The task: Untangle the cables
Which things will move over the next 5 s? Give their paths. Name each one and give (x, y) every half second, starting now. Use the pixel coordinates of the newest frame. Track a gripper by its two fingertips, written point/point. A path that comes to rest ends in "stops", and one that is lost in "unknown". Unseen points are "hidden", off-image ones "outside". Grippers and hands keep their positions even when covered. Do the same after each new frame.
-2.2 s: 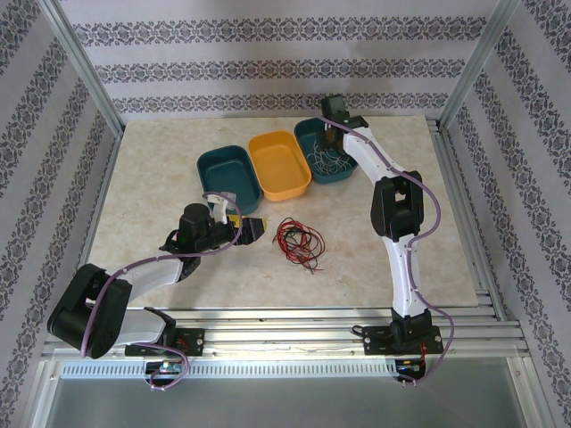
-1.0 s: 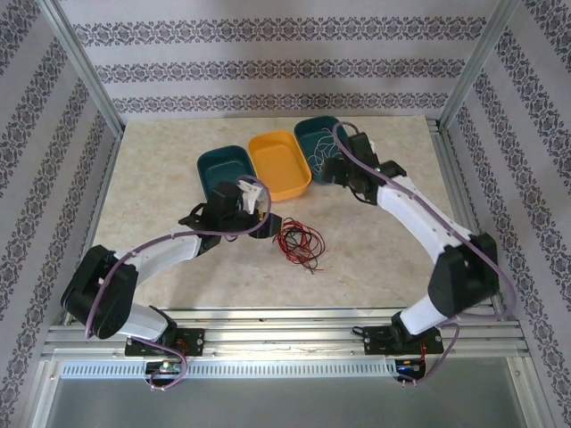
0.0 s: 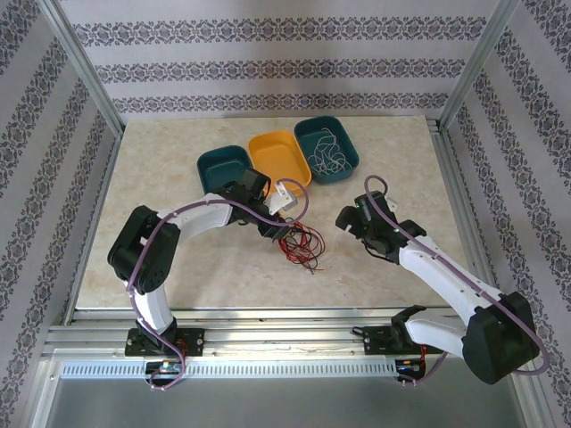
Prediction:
black cable: (297, 241) (298, 241) (298, 237) (297, 230) (295, 222) (293, 215) (293, 212) (293, 211) (288, 201) (277, 186) (247, 179)
black cable: (305, 245) (306, 246) (307, 246) (306, 245) (306, 244) (306, 243) (306, 243) (306, 242) (307, 238) (309, 232) (315, 230)
robot's left gripper: (282, 220)/(288, 230) (288, 220)/(292, 226) (295, 216)/(295, 216) (291, 210)/(291, 210) (288, 200)/(288, 200) (284, 194)/(284, 194) (284, 186)/(284, 186) (284, 185)/(284, 185) (282, 183)/(282, 183) (239, 163)/(239, 163) (213, 152)/(213, 152)
robot's right gripper: (346, 219)/(373, 235) (335, 222)/(363, 236) (327, 215)/(355, 229) (324, 217)/(349, 230) (321, 222)/(344, 233) (324, 223)/(346, 234) (322, 222)/(335, 225) (305, 231)/(316, 230) (313, 228)/(313, 228) (330, 226)/(330, 226) (339, 231)/(339, 231)

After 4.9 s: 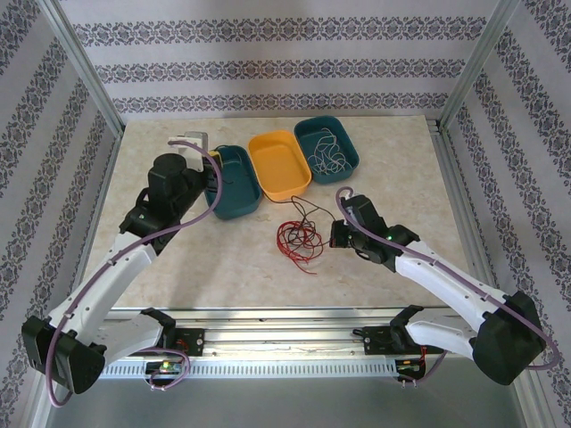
black cable: (253, 185) (223, 152) (227, 138) (256, 136) (271, 141) (281, 150) (284, 157) (280, 162) (281, 162) (284, 162) (283, 167)
black cable: (312, 227) (328, 238) (327, 238) (325, 238) stops
robot's left gripper: (216, 154)/(216, 154) (197, 141)/(197, 141) (209, 123)/(209, 123) (235, 112)/(235, 112) (257, 120)/(257, 120) (266, 134)/(266, 134) (266, 148)/(266, 148) (256, 148)/(256, 148) (251, 147)/(251, 147) (267, 147)/(267, 147) (276, 164)/(276, 164)
robot's right gripper: (336, 229)/(336, 229) (353, 236)/(353, 236) (350, 237)/(350, 237) (347, 235)/(347, 235) (343, 232)/(343, 232) stops

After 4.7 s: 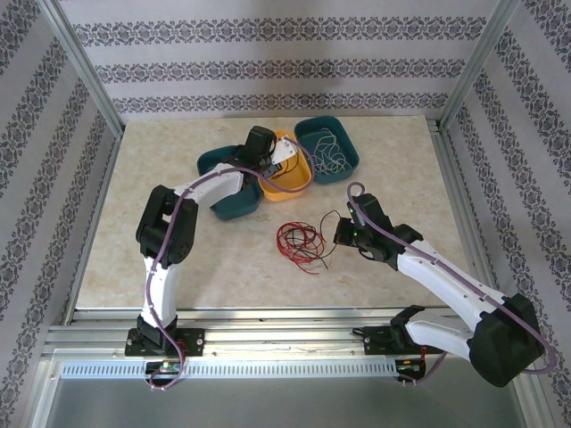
black cable: (321, 235) (321, 235) (324, 234) (325, 219) (321, 201) (312, 184) (301, 169) (288, 160) (275, 150) (274, 164) (278, 171)
robot's left gripper: (270, 154)/(270, 154) (277, 163)/(279, 169) (275, 140)/(290, 165) (255, 132)/(283, 150) (259, 191)/(283, 210) (264, 205)/(286, 226) (237, 202)/(265, 214) (204, 205)/(236, 208) (199, 213)/(230, 213) (200, 215)/(232, 216) (204, 218)/(235, 219)
robot's right gripper: (341, 229)/(341, 229) (341, 228)/(341, 228) (343, 228)/(343, 228) (341, 210)/(341, 210) (336, 192)/(336, 192) (336, 171)/(336, 171) (320, 154)/(320, 154) (296, 136)/(296, 136) (280, 134)/(280, 134) (280, 148)/(280, 148) (285, 166)/(289, 167)

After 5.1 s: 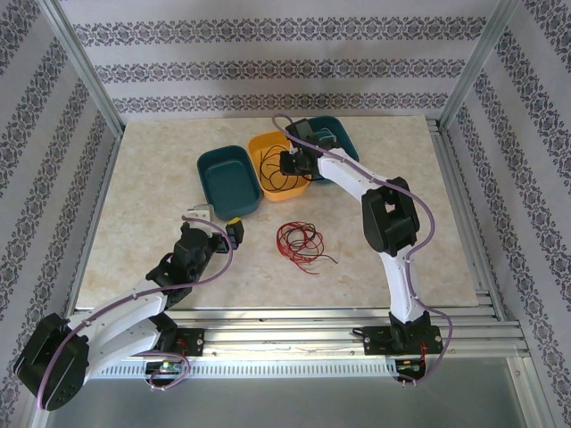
black cable: (307, 243) (307, 243) (307, 243) (307, 243) (307, 243) (307, 243) (305, 241) (302, 229) (303, 211) (291, 186) (280, 160)
robot's left gripper: (205, 218)/(236, 219) (210, 217)/(240, 219) (227, 210)/(256, 215) (248, 218)/(274, 221) (261, 228)/(279, 229) (268, 229)/(284, 230) (273, 230)/(282, 230) (276, 232)/(279, 232) (278, 232)/(278, 232) (273, 234)/(275, 234) (267, 232)/(276, 231)
robot's right gripper: (286, 167)/(290, 167) (293, 160)/(303, 160) (311, 184)/(323, 185) (319, 217)/(326, 218) (314, 227)/(320, 228) (311, 225)/(315, 226) (311, 225)/(311, 225) (309, 211)/(309, 211) (321, 193)/(321, 193) (332, 178)/(332, 178) (300, 135)/(300, 135)

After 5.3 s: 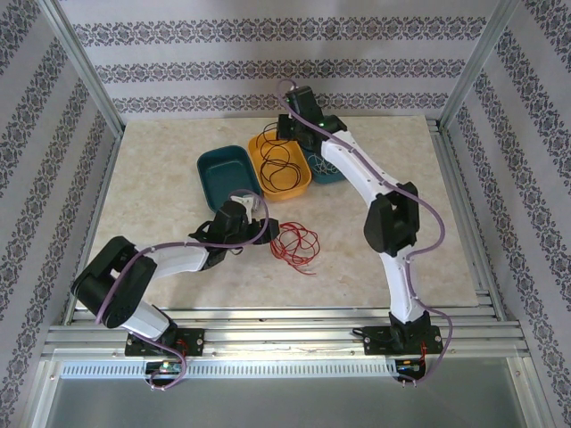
black cable: (273, 144) (276, 153) (278, 162) stops
short red cable: (292, 243) (292, 243) (292, 243) (292, 243) (292, 243) (292, 243) (291, 243) (291, 242) (295, 239) (301, 237) (304, 237)
long red cable: (296, 246) (296, 246) (296, 246) (296, 246) (296, 246) (296, 246) (294, 246) (295, 245) (302, 243) (309, 242) (313, 241)
robot's left gripper: (263, 226)/(277, 225) (255, 227)/(272, 227) (252, 228)/(270, 227) (251, 227)/(268, 226) (260, 225)/(272, 225) (263, 233)/(275, 233) (266, 236)/(273, 235) (270, 236)/(272, 236) (270, 237)/(271, 237) (275, 226)/(283, 226) (285, 227)/(293, 230)
robot's right gripper: (287, 126)/(287, 126) (287, 139)/(287, 139) (287, 151)/(291, 151) (291, 160)/(301, 160) (310, 196)/(323, 197) (314, 243)/(322, 245) (311, 250)/(313, 250) (316, 247)/(316, 247) (338, 238)/(338, 238) stops

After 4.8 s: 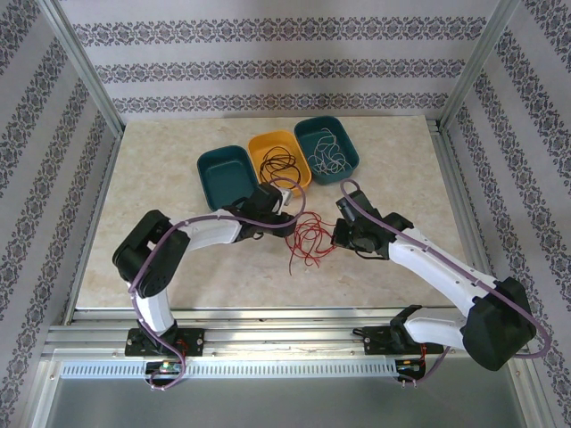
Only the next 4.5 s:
short red cable: (305, 236) (301, 239) (298, 241) (284, 232) (267, 220) (250, 208) (238, 182) (230, 162) (232, 168) (236, 179)
long red cable: (312, 241) (313, 241) (314, 241) (310, 240) (305, 238) (300, 237) stops
robot's left gripper: (284, 222)/(292, 224) (285, 230)/(292, 234) (279, 238)/(279, 238) (263, 231)/(263, 231) (245, 210)/(245, 210) (224, 193)/(224, 193) (219, 170)/(219, 170) (205, 146)/(205, 146) (215, 160)/(215, 160) (217, 168)/(217, 168)
robot's right gripper: (342, 236)/(342, 236) (343, 236)/(343, 236) (357, 233)/(357, 233) (375, 238)/(375, 238) stops

